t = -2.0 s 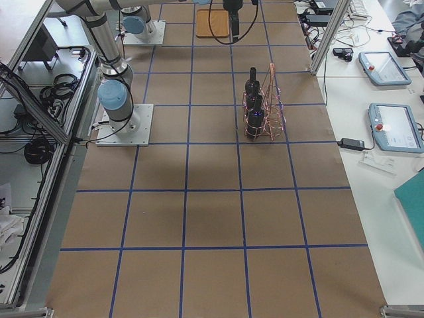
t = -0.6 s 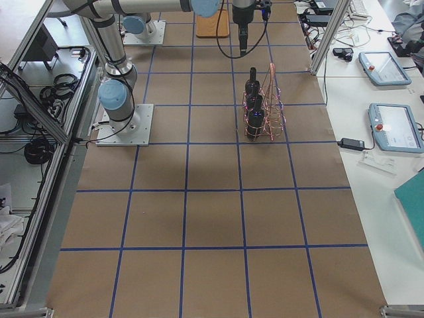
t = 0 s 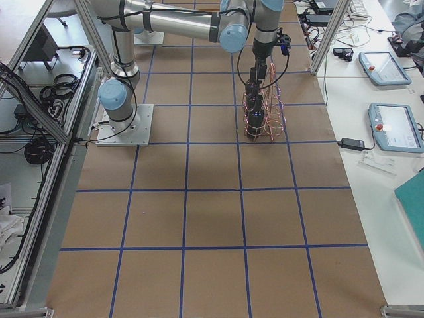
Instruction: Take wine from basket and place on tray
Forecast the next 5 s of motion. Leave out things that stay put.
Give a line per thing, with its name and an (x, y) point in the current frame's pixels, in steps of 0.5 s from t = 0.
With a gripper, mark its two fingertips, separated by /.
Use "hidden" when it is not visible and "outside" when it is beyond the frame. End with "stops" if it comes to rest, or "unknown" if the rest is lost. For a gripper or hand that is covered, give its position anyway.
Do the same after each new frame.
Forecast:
dark wine bottle: (254, 105) (255, 101) (256, 98) (258, 95) (244, 80) (230, 63) (215, 47) (207, 39) (201, 33) (200, 35) (201, 37)
robot's right gripper: (257, 69)/(259, 83) (259, 80)/(260, 93) (254, 86)/(254, 91) (260, 75)/(261, 80) (249, 50)/(250, 56) (230, 43)/(229, 47) (218, 27)/(216, 31) (206, 19)/(204, 22) (202, 17)/(200, 21) (202, 16)/(199, 22) (202, 13)/(199, 21)

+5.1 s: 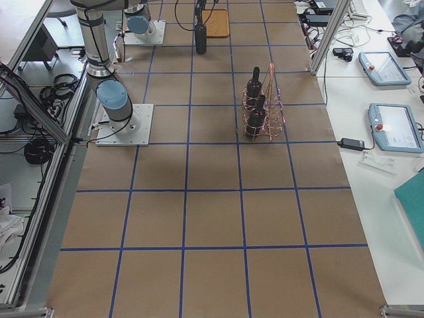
robot's left gripper: outside outside outside outside/(205, 2) (203, 4)/(201, 13) (202, 9)/(199, 18) (203, 14)/(201, 21) (202, 15)/(201, 22) stops
robot's right gripper: (203, 12)/(199, 20) (213, 9)/(208, 19) (222, 24)/(219, 34) (224, 29)/(222, 41) (224, 28)/(222, 41) (223, 27)/(221, 40) (229, 26)/(228, 39) (234, 29)/(233, 42) stops

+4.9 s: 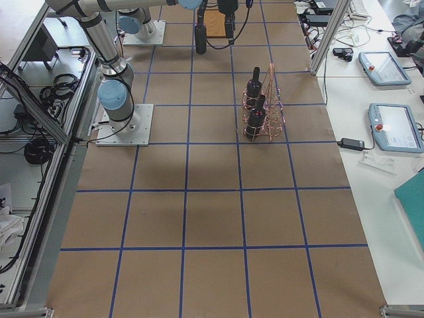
dark wine bottle: (201, 37) hidden hidden hidden hidden (213, 8) stops
robot's left gripper: (200, 18)/(199, 21) (202, 14)/(202, 17) outside outside outside outside outside outside outside outside outside
robot's right gripper: (233, 32)/(232, 45) (233, 33)/(231, 45) (226, 35)/(225, 48) stops

